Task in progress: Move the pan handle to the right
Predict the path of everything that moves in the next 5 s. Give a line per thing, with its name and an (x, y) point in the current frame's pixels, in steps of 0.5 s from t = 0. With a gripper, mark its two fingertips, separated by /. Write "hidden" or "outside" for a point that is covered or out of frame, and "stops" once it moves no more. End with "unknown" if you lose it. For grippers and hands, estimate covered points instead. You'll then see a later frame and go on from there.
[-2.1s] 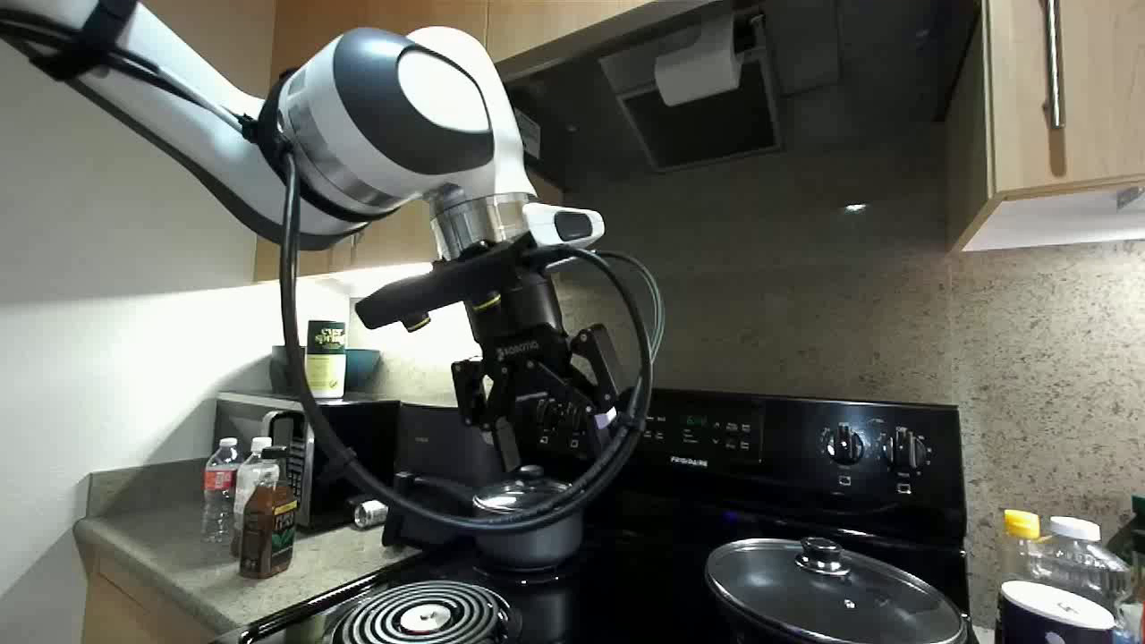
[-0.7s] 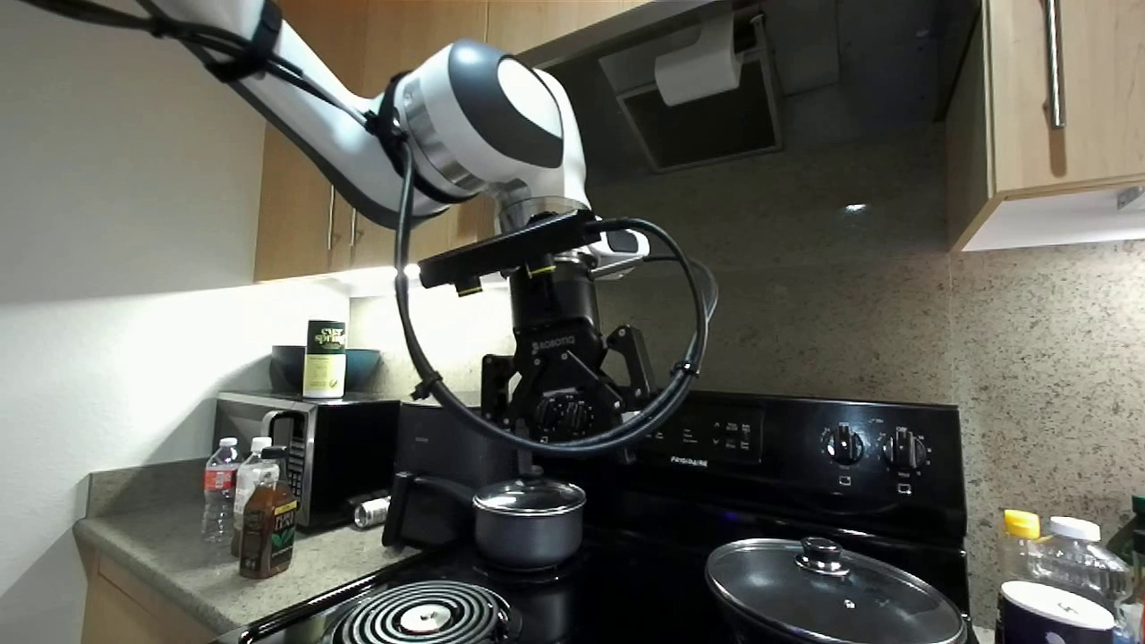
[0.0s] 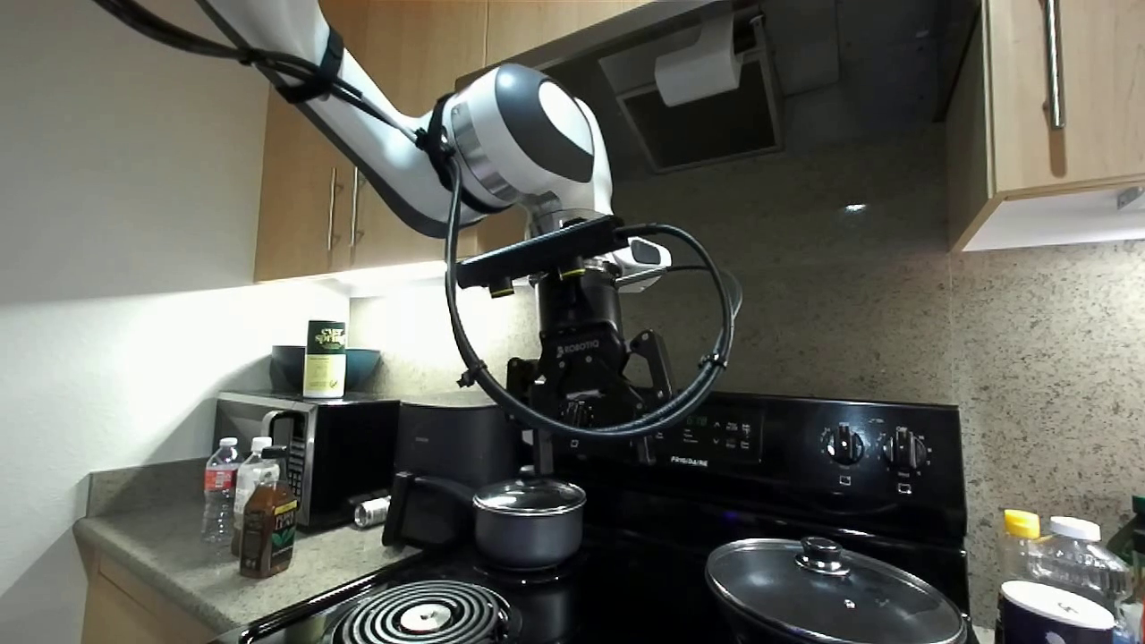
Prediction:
gripper: (646, 464)/(551, 474) (680, 536)/(580, 529) (698, 576)/(597, 565) (698, 576)/(597, 565) (692, 641)/(594, 603) outside outside outside outside outside outside

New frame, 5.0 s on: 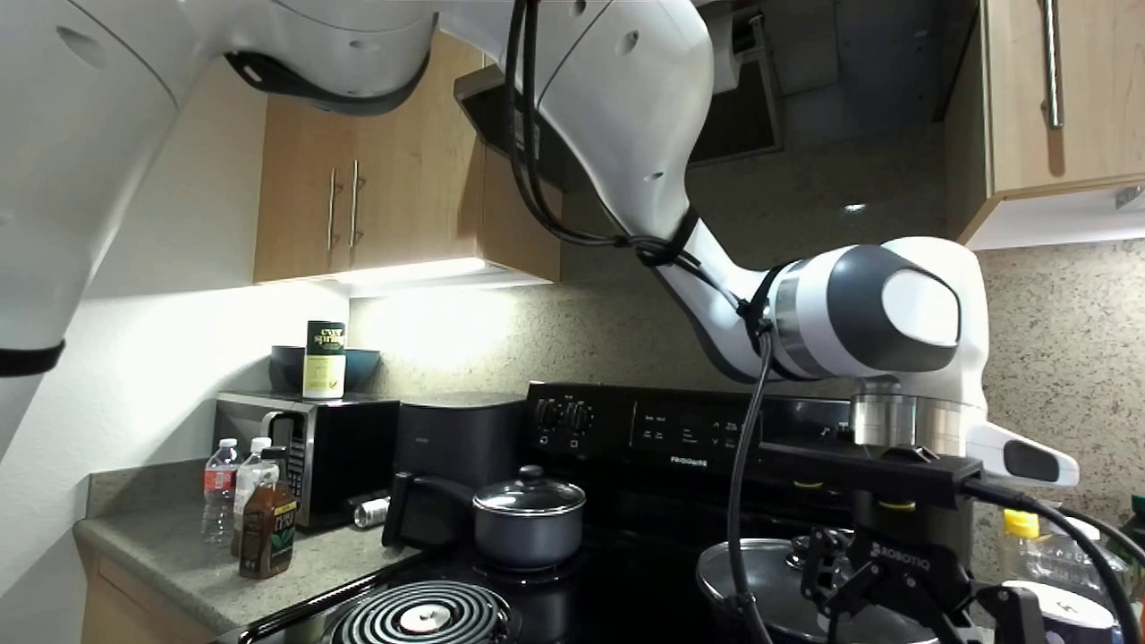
gripper: outside outside outside/(794, 633) outside/(730, 641) outside outside outside outside outside outside outside

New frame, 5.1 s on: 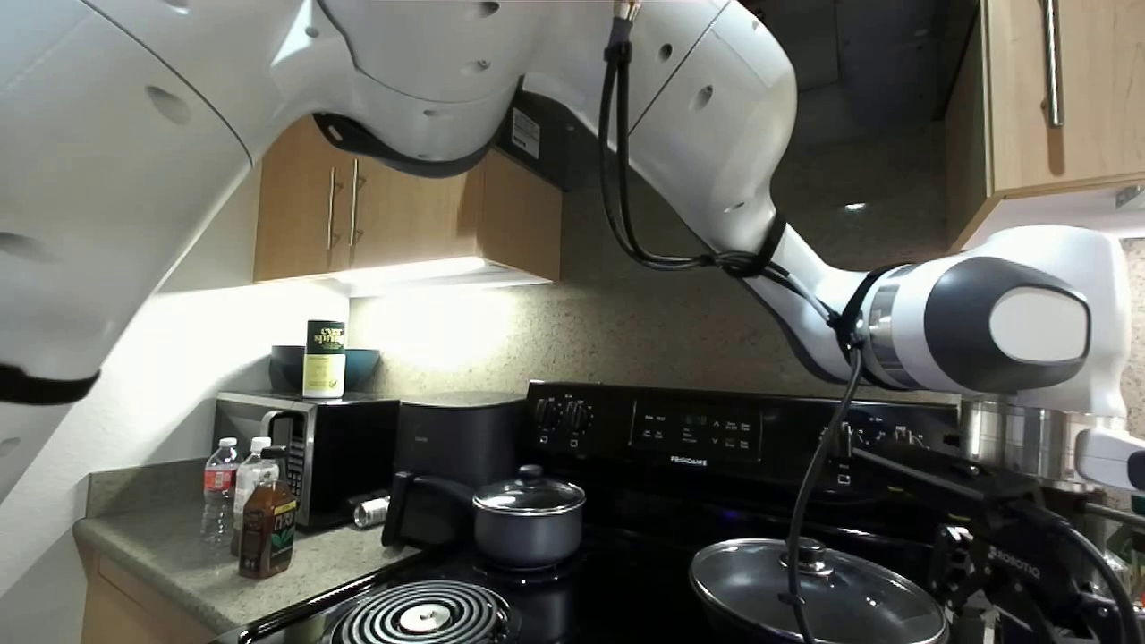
gripper: outside outside outside outside outside outside outside outside outside outside outside/(1087, 628)

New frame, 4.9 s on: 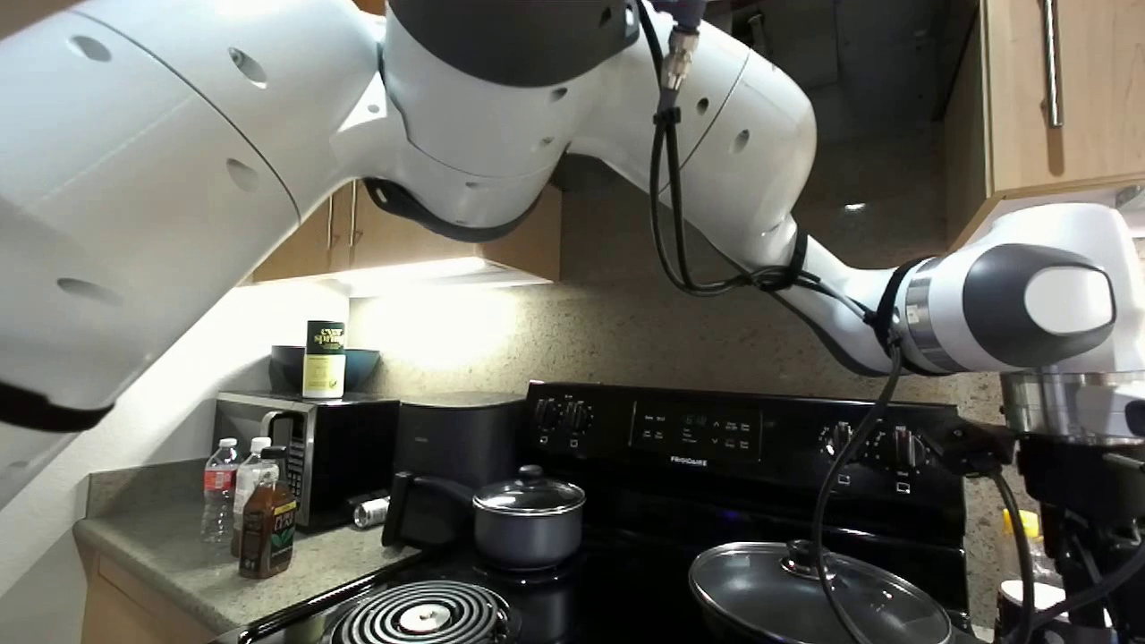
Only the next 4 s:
gripper: outside/(1095, 630) outside outside outside outside outside outside outside/(1048, 633) (1039, 577)/(963, 526)

